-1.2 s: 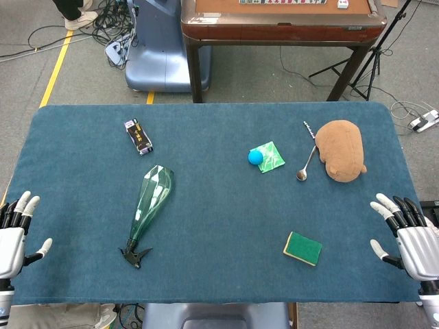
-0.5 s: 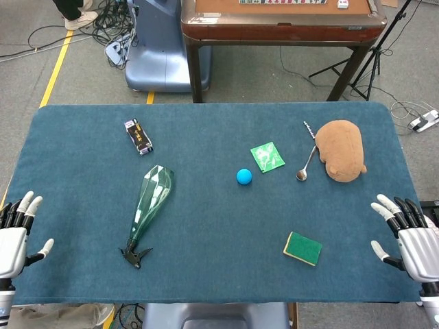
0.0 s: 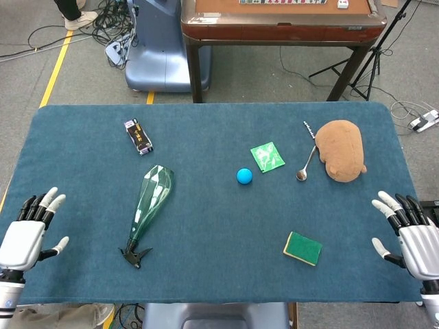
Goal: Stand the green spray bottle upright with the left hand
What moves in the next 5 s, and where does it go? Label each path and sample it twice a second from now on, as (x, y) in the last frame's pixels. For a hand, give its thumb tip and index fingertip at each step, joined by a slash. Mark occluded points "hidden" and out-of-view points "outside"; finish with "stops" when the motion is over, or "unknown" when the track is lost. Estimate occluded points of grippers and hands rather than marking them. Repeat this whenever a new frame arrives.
green spray bottle: (150, 208) (150, 208) (150, 208) (150, 208) (147, 209) (142, 209) (139, 207) (139, 207) (139, 207) (140, 208) (151, 204)
left hand: (67, 239)/(64, 196) (117, 230)/(128, 192) (161, 226)/(170, 191) (184, 217)/(184, 189) (170, 197)/(160, 180) (143, 192)/(132, 175) (134, 211)/(137, 182) (135, 231)/(156, 205) (140, 230)/(161, 206) (145, 228)/(162, 205) (158, 219)/(166, 195)

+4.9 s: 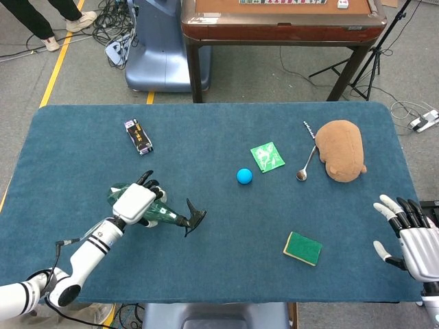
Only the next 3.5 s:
green spray bottle: (149, 208) (162, 188) (163, 174) (156, 174) stops
left hand: (156, 223)/(165, 199) (169, 201)/(169, 176) (169, 182)/(153, 153) (162, 186)/(150, 148) (157, 193)/(144, 147) (143, 200)/(130, 153) (109, 213)/(98, 165) (68, 234)/(55, 186)

